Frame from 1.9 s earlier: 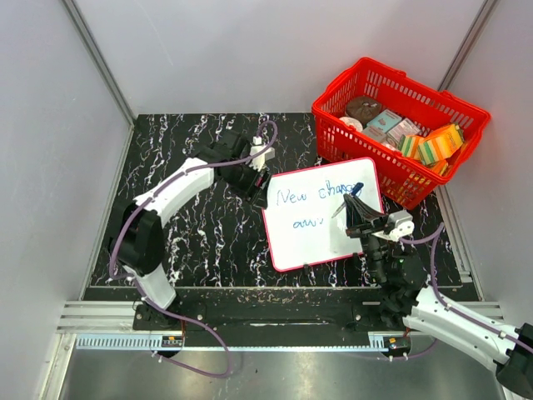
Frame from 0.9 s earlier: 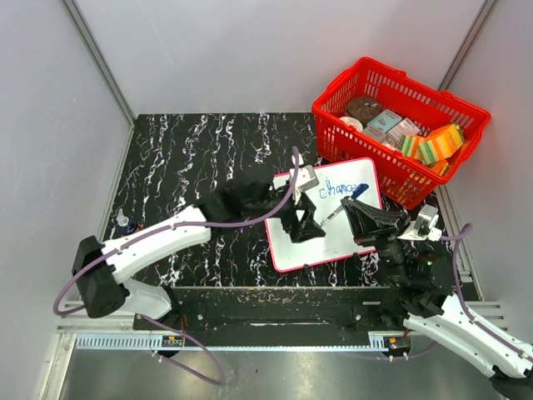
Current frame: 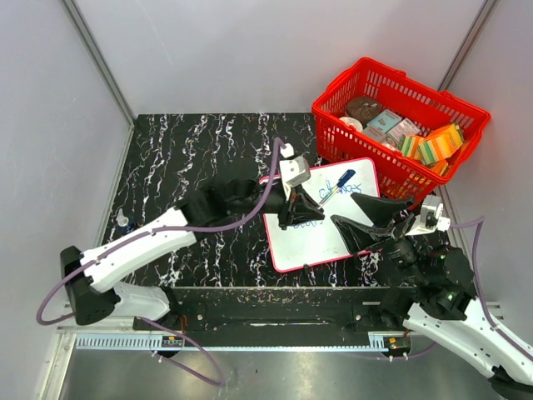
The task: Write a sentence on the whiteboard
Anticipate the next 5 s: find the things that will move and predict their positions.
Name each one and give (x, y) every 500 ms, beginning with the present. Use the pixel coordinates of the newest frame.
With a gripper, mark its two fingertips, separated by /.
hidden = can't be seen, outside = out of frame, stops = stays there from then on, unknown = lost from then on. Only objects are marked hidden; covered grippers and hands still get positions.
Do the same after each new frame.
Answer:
blue-capped marker: (334, 191) (316, 206) (319, 222) (319, 219) (341, 208) (347, 203) (339, 207) (331, 210) stops
robot's left gripper: (324, 211)/(325, 213) (302, 226)/(302, 228) (304, 240)/(304, 242) (286, 216)/(292, 247) (251, 215)/(268, 221) (273, 218)/(279, 219) (277, 213)/(277, 213) (269, 215)/(270, 215) stops
robot's right gripper: (333, 214)/(351, 193) (309, 231)/(320, 203) (301, 225)/(304, 211) (314, 211)/(314, 211) (335, 204)/(336, 204) (345, 197)/(346, 197) (335, 203)/(336, 203) (325, 207)/(325, 206) stops

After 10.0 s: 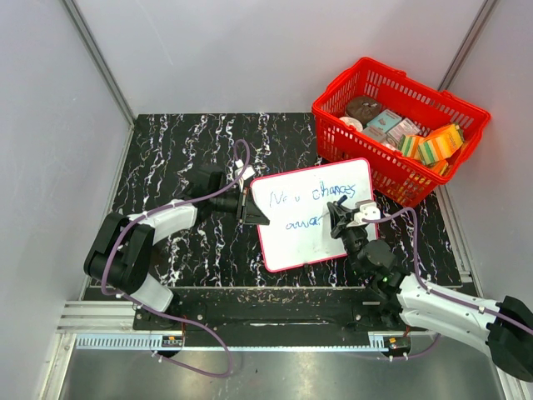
blue-capped marker: (332, 208) (333, 209) (336, 209) (338, 206) (336, 204) (344, 203) (338, 207) (340, 206) (343, 205) (338, 206) (337, 206)

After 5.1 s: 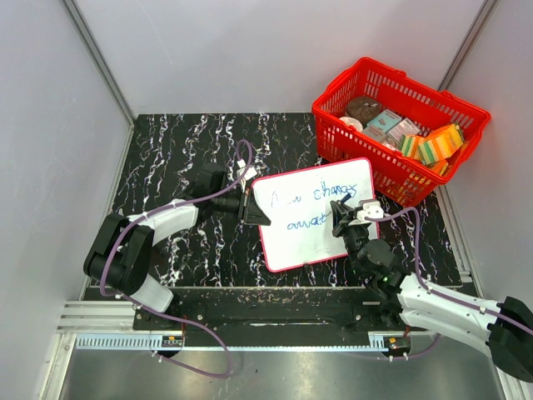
blue-capped marker: (336, 206) (342, 205) (343, 205) (340, 204) (340, 204) (341, 206) (343, 209) (345, 210) (353, 207) (362, 205) (362, 207)
robot's left gripper: (270, 222)/(270, 222) (269, 222)/(270, 222) (270, 222)/(270, 222) (270, 222)/(270, 222) (270, 222)/(270, 222) (270, 222)/(270, 222) (270, 222)/(270, 222) (270, 222)/(270, 222) (271, 222)/(271, 222) (263, 218)/(268, 221) (254, 210)/(266, 218)
robot's right gripper: (336, 201)/(337, 201) (341, 200)/(342, 200) (346, 198)/(347, 197) (339, 198)/(340, 198) (340, 197)/(340, 197) (340, 201)/(340, 201) (340, 205)/(341, 204) (345, 206)/(345, 206) (354, 199)/(354, 199) (358, 200)/(359, 200) (359, 201)/(359, 201)

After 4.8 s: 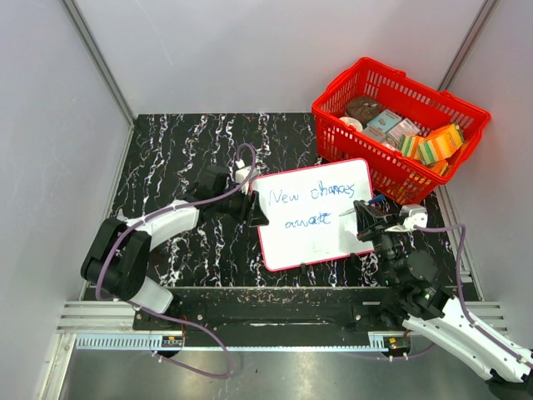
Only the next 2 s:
blue-capped marker: (361, 207) (361, 207) (356, 206) (294, 204) (255, 203)
robot's left gripper: (259, 215)/(268, 220) (234, 203)/(255, 212) (193, 198)/(220, 200) (192, 197)/(219, 200) (172, 167)/(202, 171)
robot's right gripper: (359, 201)/(359, 201) (359, 201)/(359, 201) (353, 201)/(354, 201) (309, 196)/(310, 196) (237, 213)/(237, 213)

